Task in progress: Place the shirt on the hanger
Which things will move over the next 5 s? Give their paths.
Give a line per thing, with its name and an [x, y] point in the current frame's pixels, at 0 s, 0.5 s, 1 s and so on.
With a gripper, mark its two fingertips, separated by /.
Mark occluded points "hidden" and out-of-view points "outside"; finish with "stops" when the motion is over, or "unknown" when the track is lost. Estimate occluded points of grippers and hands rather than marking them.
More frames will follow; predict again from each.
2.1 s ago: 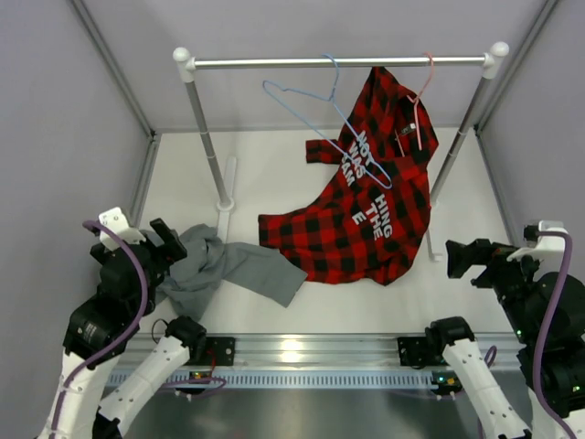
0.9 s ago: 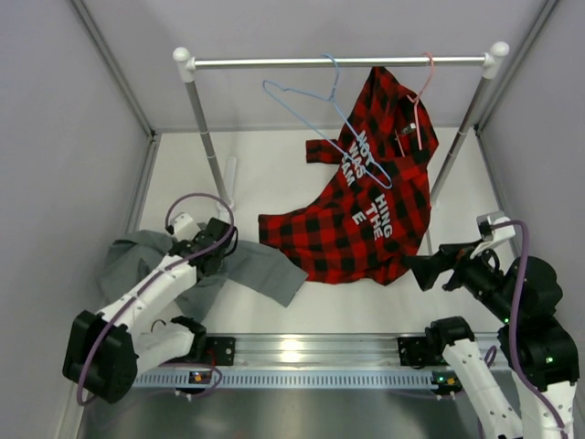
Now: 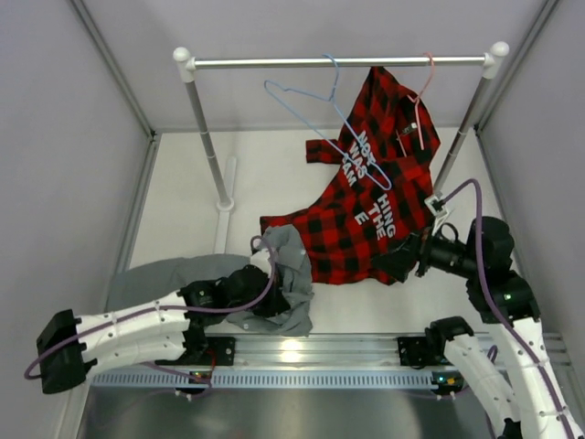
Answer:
grey button-up shirt: [224, 286] [222, 285] [222, 285] [223, 284] [225, 282] [236, 283] [242, 284] [251, 285] [251, 287] [244, 283] [248, 279]
robot's left gripper: [288, 305]/[288, 305] [266, 293]/[266, 293] [264, 298]/[264, 298] [260, 297]/[260, 297] [254, 280]/[254, 280] [247, 275]/[257, 274] [231, 254]/[245, 251] [263, 234]/[286, 234] [291, 259]/[293, 259] [291, 242]/[291, 242] [275, 232]/[275, 232]
robot's right gripper: [370, 260]/[386, 248] [308, 292]/[327, 278] [248, 242]/[276, 227] [265, 255]/[274, 248] [299, 233]/[299, 233] [345, 249]/[345, 249] [352, 274]/[352, 274] [353, 279]/[353, 279] [349, 281]/[350, 281] [352, 278]/[352, 278] [351, 276]/[372, 253]

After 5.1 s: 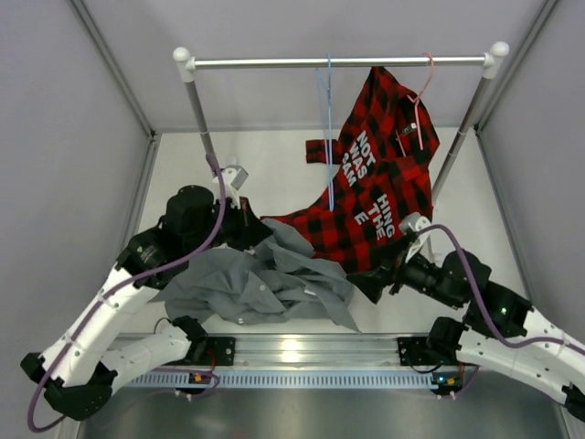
grey button-up shirt: [249, 278] [247, 277] [249, 275] [249, 275] [251, 273] [264, 265] [256, 266] [251, 267] [243, 269] [242, 268] [247, 265]
robot's left gripper: [271, 231]/[271, 231] [269, 224]/[269, 224] [274, 226]/[274, 226] [276, 228]/[276, 228] [276, 222]/[277, 222] [240, 205]/[267, 203] [243, 227]/[260, 232] [252, 235]/[265, 238] [260, 245]/[272, 245] [251, 229]/[251, 229] [255, 229]/[255, 229]
robot's right gripper: [347, 274]/[367, 251] [328, 295]/[343, 267] [300, 304]/[309, 286] [308, 275]/[320, 259] [315, 268]/[316, 268] [322, 234]/[322, 233] [298, 210]/[298, 210] [283, 201]/[283, 201] [279, 197]/[280, 197] [290, 215]/[290, 215] [288, 192]/[318, 176]

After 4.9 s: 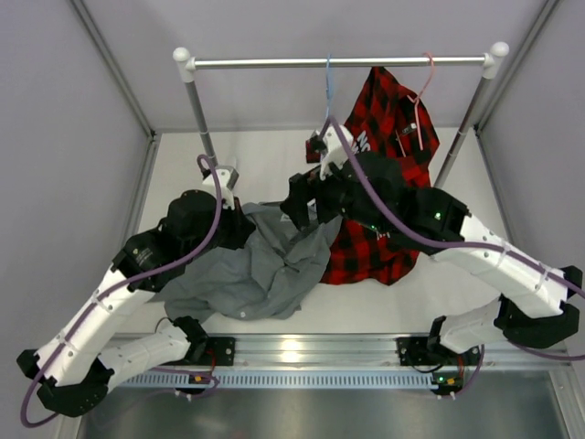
grey button-up shirt: [247, 265] [250, 265] [251, 265] [251, 265] [251, 265] [251, 265] [252, 264] [253, 263] [252, 263] [239, 259] [233, 253]
blue wire hanger: [326, 126] [327, 126] [331, 126] [328, 127] [331, 126] [336, 110] [327, 154] [334, 243] [317, 245] [292, 230] [278, 227]
robot's left gripper: [253, 226]/[253, 226] [256, 234]/[256, 234] [256, 241]/[256, 241] [256, 242]/[256, 242] [255, 244]/[255, 244] [256, 243]/[256, 243] [251, 232]/[251, 232] [258, 221]/[258, 221] [269, 225]/[269, 225] [264, 227]/[264, 227] [260, 216]/[260, 216]
robot's right gripper: [282, 204]/[311, 186] [319, 149]/[342, 144] [326, 159]/[334, 158] [338, 172]/[339, 172] [340, 164]/[341, 164] [342, 149]/[342, 149] [357, 196]/[357, 196] [365, 274]/[365, 274] [349, 272]/[349, 271] [316, 265]/[316, 265] [300, 256]/[300, 255]

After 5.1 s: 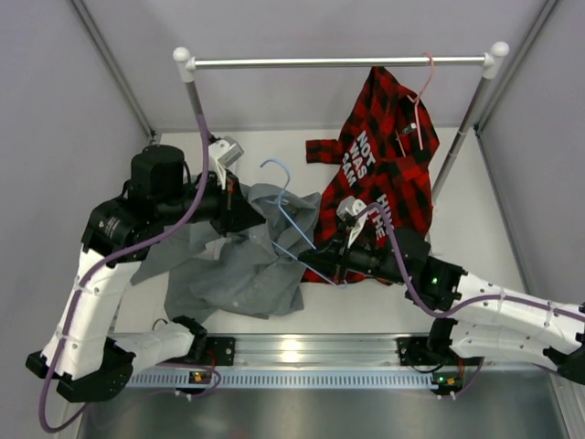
grey button-up shirt: [232, 252] [239, 251] [243, 248] [245, 245] [246, 250] [248, 256] [247, 258] [246, 261] [243, 262] [241, 262] [241, 266]
blue wire hanger: [276, 227] [276, 223] [278, 219] [283, 219] [290, 231] [295, 243] [292, 250] [292, 255] [290, 255] [285, 249] [261, 236]
robot's left gripper: [264, 219]/[264, 219] [277, 237]/[277, 237] [290, 227]/[294, 235] [238, 196]/[252, 235] [294, 179]/[300, 202] [300, 219]/[299, 239] [303, 228]/[300, 248] [300, 230]/[295, 257] [297, 239]/[296, 247] [291, 244]/[291, 246] [257, 210]/[258, 211]
robot's right gripper: [298, 256]/[298, 255] [297, 248]/[297, 248] [290, 250]/[290, 250] [296, 249]/[296, 249] [309, 262]/[309, 261] [317, 270]/[317, 270] [317, 276]/[317, 275] [318, 279]/[318, 279] [319, 279]/[319, 278] [309, 273]/[309, 267] [334, 252]/[351, 238]

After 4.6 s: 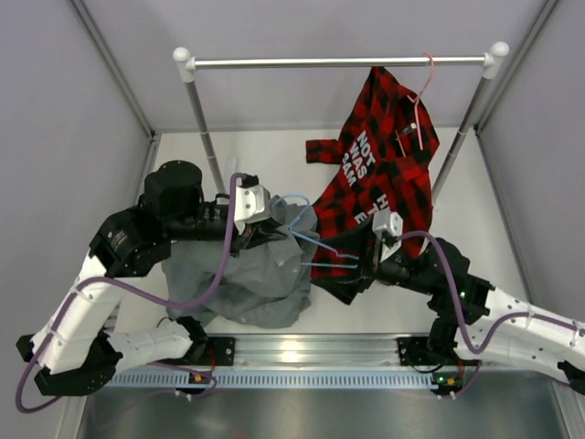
grey button-up shirt: [239, 262] [242, 268] [243, 269] [243, 269] [243, 269] [243, 269] [252, 273] [258, 275] [254, 277] stops
blue wire hanger: [282, 245] [253, 232] [256, 235] [258, 237] [259, 239] [260, 240] [261, 243] [261, 246] [259, 247] [256, 253] [253, 260]
robot's left gripper: [286, 232]/[286, 234] [253, 214]/[254, 215] [255, 218]/[256, 219] [258, 221]/[259, 222] [259, 223]/[260, 224] [259, 224]/[260, 225] [254, 227]/[255, 228] [257, 230]/[257, 231] [258, 229]/[258, 230] [255, 229]/[256, 230] [248, 248]/[248, 249]
robot's right gripper: [311, 277]/[320, 242] [319, 253]/[337, 245] [289, 273]/[299, 268] [285, 260]/[297, 252] [277, 259]/[287, 251] [286, 261]/[286, 261] [330, 234]/[331, 234] [329, 239]/[333, 236] [320, 256]/[323, 252] [329, 252]/[329, 252] [339, 226]/[339, 226]

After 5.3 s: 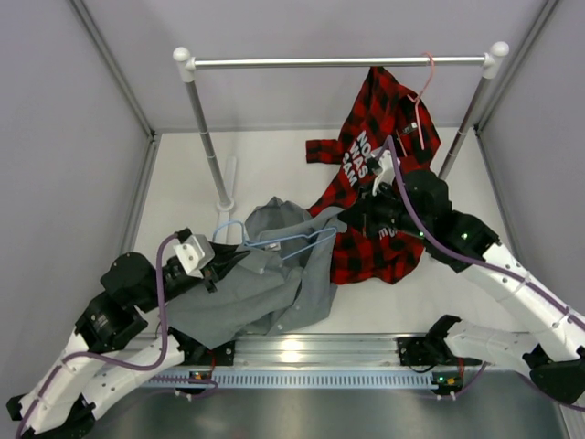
grey button-up shirt: [257, 277] [258, 275] [262, 267] [265, 258] [258, 257] [239, 232] [254, 259] [271, 274] [282, 293] [285, 284] [287, 266]
blue wire hanger: [254, 265] [255, 253] [259, 232] [262, 210] [254, 214] [236, 192] [258, 233] [273, 259] [278, 281] [286, 274] [303, 238]
robot's left gripper: [248, 247]/[249, 248] [247, 233]/[248, 234] [254, 208]/[255, 209] [267, 192]/[268, 192] [250, 196]/[251, 197] [213, 156]/[214, 157] [247, 208]/[248, 209] [276, 247]/[276, 248] [279, 272]/[278, 273] [249, 208]/[263, 252] [194, 239]/[223, 250]
robot's right gripper: [340, 215]/[340, 215] [345, 223]/[345, 223] [317, 225]/[318, 225] [280, 229]/[280, 228] [273, 253]/[273, 253] [235, 245]/[235, 245] [282, 296]/[294, 278] [309, 272]/[321, 236] [261, 258]/[262, 250] [273, 238]/[273, 237] [300, 189]/[300, 188]

